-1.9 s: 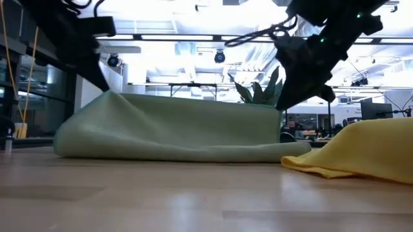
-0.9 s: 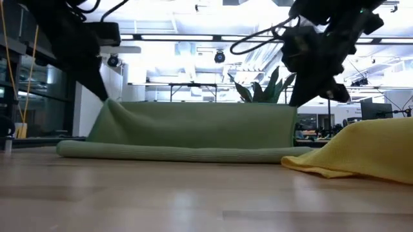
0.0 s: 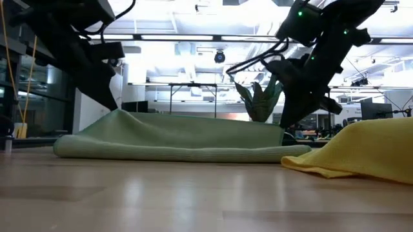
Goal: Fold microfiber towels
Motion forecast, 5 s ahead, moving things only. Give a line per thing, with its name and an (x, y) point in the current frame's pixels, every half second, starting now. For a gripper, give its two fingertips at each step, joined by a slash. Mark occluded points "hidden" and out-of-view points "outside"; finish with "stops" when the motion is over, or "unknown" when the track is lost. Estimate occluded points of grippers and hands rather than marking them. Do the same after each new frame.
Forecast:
green microfiber towel: (181, 140) (182, 146) (186, 152) (186, 152) (186, 152) (186, 152) (186, 152) (160, 152) (142, 152) stops
robot's left gripper: (116, 111)/(116, 111) (115, 110)/(116, 111) (118, 104)/(121, 106) (120, 99)/(127, 96) (91, 138)/(105, 132) (98, 152)/(112, 144) (102, 152)/(112, 147) (80, 149)/(81, 149) (76, 141)/(76, 141) (63, 144)/(73, 141) (81, 97)/(83, 82)
robot's right gripper: (285, 129)/(285, 129) (286, 135)/(286, 135) (272, 126)/(279, 129) (269, 107)/(277, 111) (295, 109)/(304, 116) (290, 107)/(299, 115) (290, 107)/(300, 115) (290, 106)/(299, 114) (281, 100)/(290, 109) (279, 98)/(288, 108) (269, 85)/(277, 97)

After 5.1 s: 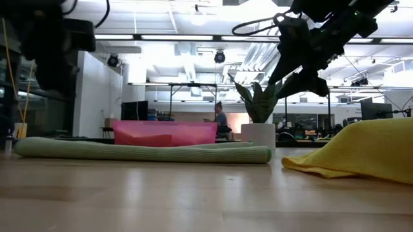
green microfiber towel: (142, 152) (142, 152) (142, 153) (142, 153) (143, 153) (143, 153) (143, 153) (143, 153) (141, 140) (140, 126) (149, 129)
robot's left gripper: (72, 98)/(68, 84) (46, 130)/(26, 132) (35, 147)/(6, 152) (20, 157)/(16, 158) (20, 158)/(20, 158) (19, 158)/(19, 158) (20, 158)/(20, 158) (20, 158)/(20, 158) outside (1, 95)/(1, 95) (56, 108)/(56, 108)
robot's right gripper: (269, 84)/(277, 97) (270, 84)/(277, 97) (270, 85)/(277, 97) (269, 83)/(276, 96) (266, 62)/(261, 76) (271, 135)/(257, 135) (273, 158)/(261, 155) (267, 160)/(267, 159) (273, 119)/(273, 119) (281, 101)/(281, 101) (267, 109)/(267, 109)

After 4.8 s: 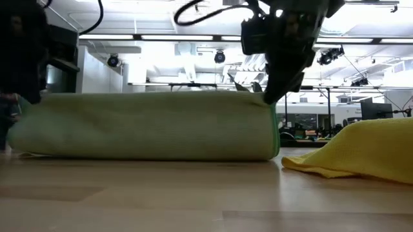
green microfiber towel: (146, 126) (154, 134) (157, 138) (154, 145) (153, 148) (153, 148) (153, 148) (150, 148) (149, 148) (185, 147) (263, 144)
robot's left gripper: (35, 104)/(35, 104) (67, 115)/(67, 115) (68, 124)/(69, 124) (67, 125)/(68, 124) (77, 101)/(81, 92) (140, 52)/(143, 31) (152, 39)/(153, 19) stops
robot's right gripper: (270, 103)/(270, 103) (265, 114)/(265, 114) (262, 122)/(262, 122) (258, 121)/(262, 122) (266, 108)/(269, 111) (276, 100)/(288, 115) (267, 129)/(284, 145) (246, 139)/(264, 154) (250, 149)/(260, 157) (281, 151)/(281, 151) (348, 128)/(348, 128)

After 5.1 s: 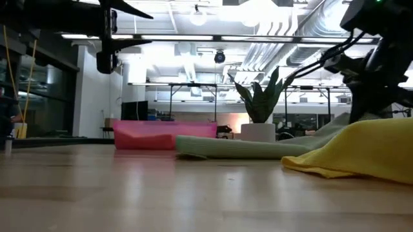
green microfiber towel: (279, 143) (272, 139) (264, 135) (253, 135) (245, 135) (247, 135) (236, 132) (230, 136) (225, 139) stops
robot's left gripper: (152, 40)/(153, 19) (152, 43)/(153, 23) (152, 44)/(153, 24) (142, 71)/(147, 53) (142, 129)/(142, 128) (170, 157)/(170, 157) (174, 154)/(174, 154) (175, 153)/(175, 153) (175, 153)/(175, 153) (177, 149)/(177, 149) (166, 113)/(166, 113)
robot's right gripper: (354, 125)/(354, 125) (334, 97)/(334, 97) (282, 95)/(282, 95) (253, 105)/(253, 105) (252, 103)/(252, 103) (251, 101)/(251, 101) (226, 93)/(226, 93) (202, 107)/(202, 107) (200, 109)/(204, 114) (193, 85)/(203, 101) (232, 78)/(243, 89)

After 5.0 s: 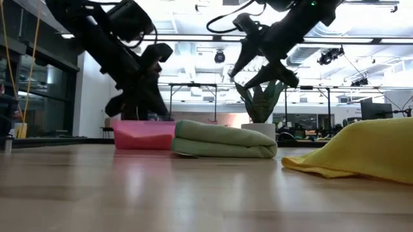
green microfiber towel: (223, 140) (223, 140) (223, 140) (207, 142) (192, 145) (178, 142) (178, 142) (178, 142) (172, 141) (172, 112) (173, 91)
robot's left gripper: (166, 113)/(166, 113) (191, 85)/(196, 75) (214, 120)/(219, 118) (187, 139)/(188, 139) (157, 148)/(157, 148) (157, 98)/(157, 97) (185, 122)/(188, 109) (184, 154)/(187, 148) (178, 155)/(178, 154) (181, 108)/(181, 108) (176, 52)/(176, 51)
robot's right gripper: (232, 78)/(243, 89) (258, 89)/(269, 98) (269, 65)/(279, 74) (269, 67)/(279, 76) (269, 67)/(279, 76) (269, 67)/(279, 76) (270, 68)/(280, 76) (270, 68)/(280, 77) (270, 68)/(281, 77) stops

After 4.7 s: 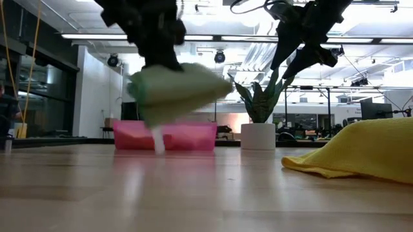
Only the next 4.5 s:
green microfiber towel: (176, 93) (172, 90) (161, 99) (146, 120) (142, 128) (139, 129) stops
robot's left gripper: (181, 76)/(181, 75) (171, 55)/(171, 55) (158, 94)/(158, 94) (149, 115)/(149, 114) (141, 127)/(141, 127) (138, 127)/(144, 124) (134, 121)/(146, 114) (135, 102)/(145, 94) (149, 118)/(149, 118) (150, 114)/(150, 114)

